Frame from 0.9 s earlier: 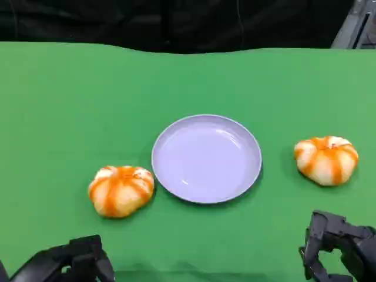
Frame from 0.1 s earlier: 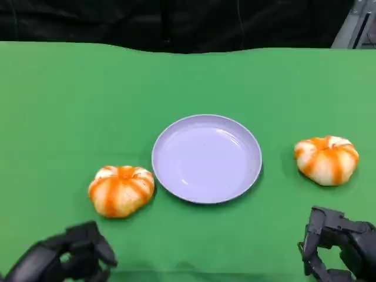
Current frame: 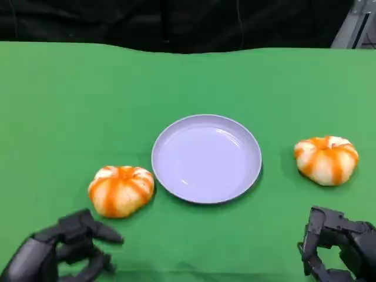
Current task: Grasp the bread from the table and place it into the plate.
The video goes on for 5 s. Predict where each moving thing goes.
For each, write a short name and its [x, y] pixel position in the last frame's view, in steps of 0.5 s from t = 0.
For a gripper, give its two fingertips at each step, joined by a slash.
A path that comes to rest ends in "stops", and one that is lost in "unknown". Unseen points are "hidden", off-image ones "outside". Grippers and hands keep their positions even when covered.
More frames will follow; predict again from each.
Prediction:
orange-striped bread roll: [121, 192] [121, 192] [121, 192] [121, 192] [121, 192] [132, 149] [168, 118] [209, 133] [205, 165] [201, 170] [199, 173]
left gripper: [109, 257]/[123, 241] [126, 218]/[131, 147] [121, 212]/[129, 151] [121, 211]/[129, 163] [120, 210]/[129, 176] [134, 174]/[138, 140] [170, 146]/[173, 112] [207, 156]/[217, 122] [198, 177]/[211, 151] [173, 160]/[193, 150] [133, 210]/[154, 215]
right gripper: [299, 244]/[305, 260] [299, 241]/[306, 257] [298, 243]/[305, 259] [297, 244]/[304, 260] [297, 245]/[303, 261] [298, 245]/[304, 260] [298, 243]/[305, 259] [298, 241]/[305, 257] [298, 241]/[304, 258] [298, 240]/[304, 256] [302, 237]/[307, 253]

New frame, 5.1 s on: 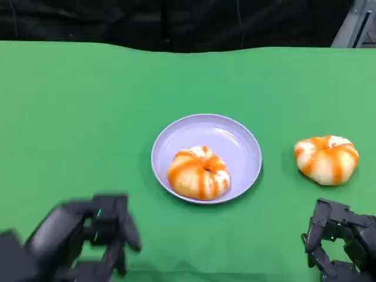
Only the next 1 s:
left gripper: [120, 240]/[139, 248] [94, 243]/[92, 264] [95, 240]/[92, 261]

